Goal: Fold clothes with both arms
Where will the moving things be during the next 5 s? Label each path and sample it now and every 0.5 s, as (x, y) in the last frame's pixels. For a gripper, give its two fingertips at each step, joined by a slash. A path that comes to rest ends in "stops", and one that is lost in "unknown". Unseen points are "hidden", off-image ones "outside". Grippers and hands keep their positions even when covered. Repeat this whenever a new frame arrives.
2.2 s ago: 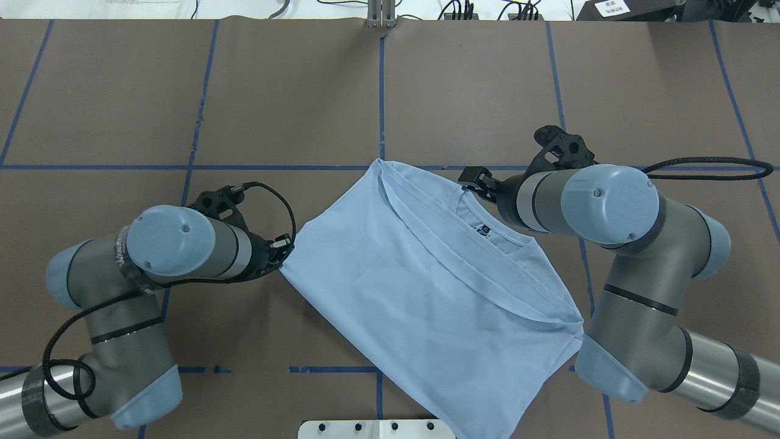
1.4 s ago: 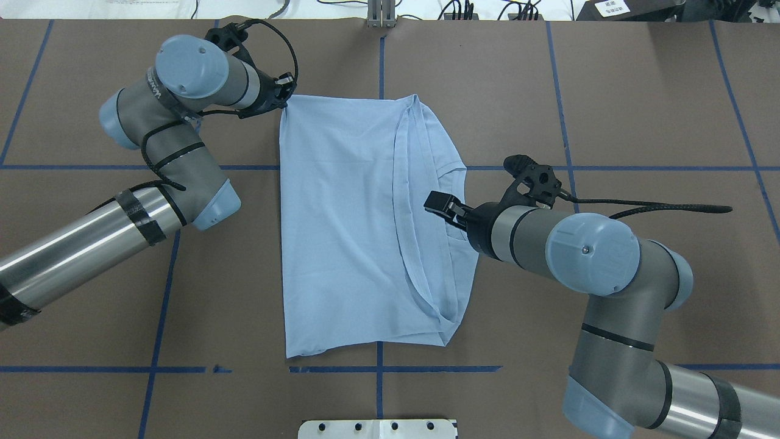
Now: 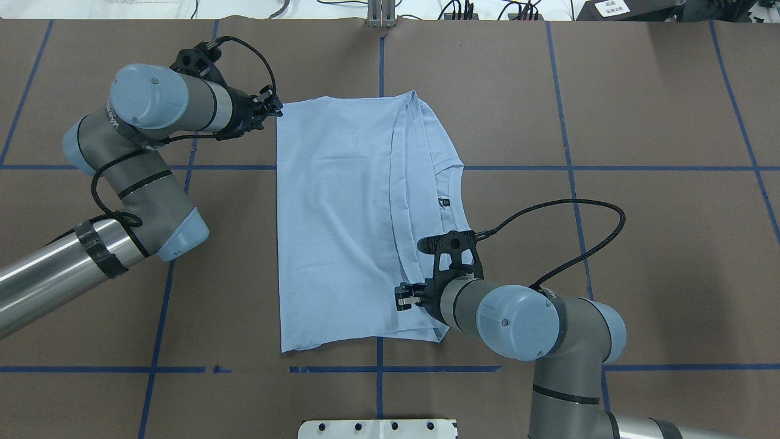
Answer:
robot's left gripper: (263, 124)/(281, 112) (258, 125)/(275, 113) (256, 119)/(273, 107) (262, 116)/(279, 103) (263, 115)/(280, 102) (269, 115)/(286, 102) (273, 117)/(290, 104) (274, 116)/(291, 104) (273, 116)/(291, 103) (275, 116)/(292, 103) (306, 181)/(325, 166)
robot's right gripper: (402, 288)/(428, 283) (415, 291)/(421, 289) (428, 288)/(428, 288) (463, 290)/(463, 290) (452, 292)/(463, 288) (441, 290)/(475, 294) (438, 296)/(470, 313) (444, 301)/(474, 317) (446, 303)/(468, 315) (455, 308)/(457, 309) (447, 315)/(449, 316)

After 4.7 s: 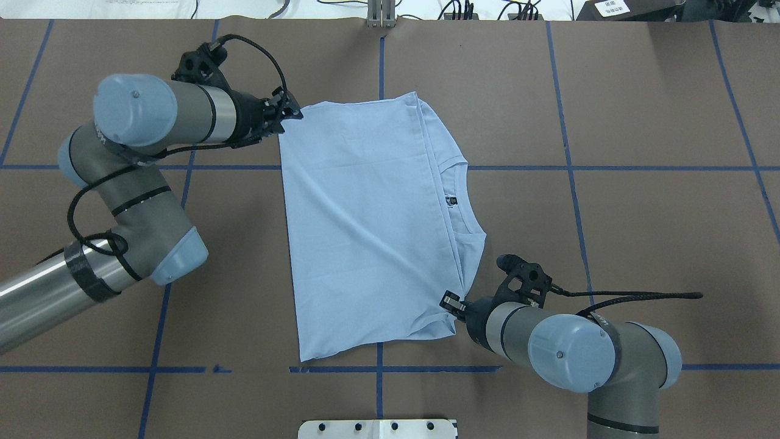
light blue t-shirt: (377, 224) (376, 232) (377, 235) (377, 235) (377, 235) (377, 235) (377, 235) (378, 238) (385, 249) (398, 267) (395, 238)
robot's left gripper: (284, 128)/(301, 115) (309, 231)/(332, 212) (298, 338)/(328, 314) (282, 360)/(311, 336) (281, 362)/(307, 340) (283, 365)/(306, 346) (283, 367)/(305, 349) (293, 362)/(298, 357) (304, 371)/(305, 370) (313, 372)/(314, 371) (310, 261)/(311, 260)
robot's right gripper: (453, 308)/(454, 309) (444, 322)/(445, 323) (444, 329)/(446, 330) (445, 329)/(446, 330) (444, 329)/(446, 330) (444, 329)/(445, 330) (443, 329)/(445, 330) (443, 329)/(445, 330) (459, 354)/(460, 355) (462, 375)/(464, 376) (463, 296)/(464, 297)

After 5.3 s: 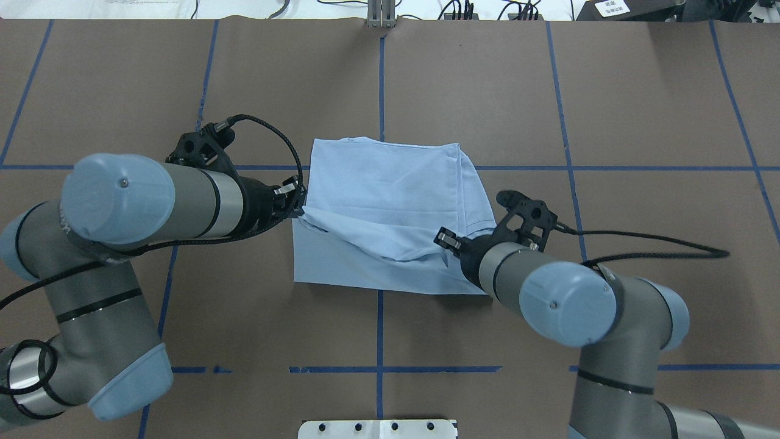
light blue t-shirt: (391, 218) (393, 204) (392, 198) stops
robot's left gripper: (299, 209)/(300, 208) (299, 162)/(300, 162) (303, 139)/(304, 138) (276, 111)/(300, 101) (240, 108)/(280, 99) (224, 102)/(265, 94) (224, 101)/(265, 93) (225, 101)/(266, 92) (222, 103)/(263, 95) (143, 81)/(186, 87) outside/(14, 74)
robot's right gripper: (451, 243)/(453, 244) (445, 169)/(446, 170) (438, 148)/(440, 149) (452, 114)/(476, 121) (472, 82)/(512, 92) (420, 123)/(445, 133) (406, 165)/(406, 165) (419, 123)/(419, 123) (469, 73)/(469, 73) (603, 53)/(603, 53) (742, 71)/(754, 72)

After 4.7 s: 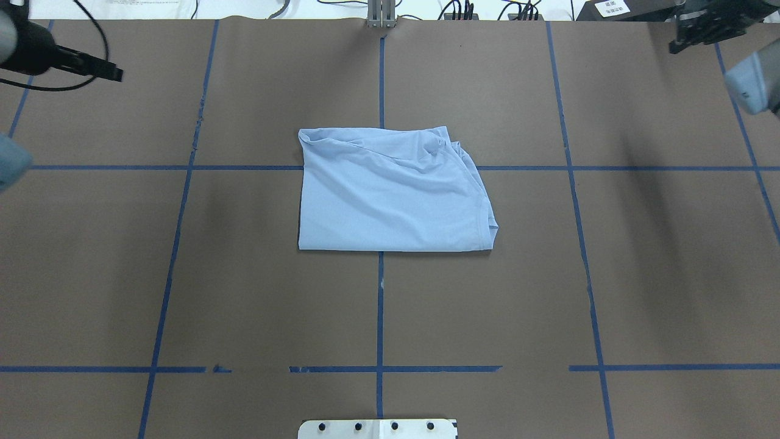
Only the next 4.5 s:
robot's left gripper: (71, 63)/(114, 76) outside outside outside outside outside outside outside outside outside
robot's right gripper: (672, 49)/(672, 49) outside outside outside outside outside outside stops

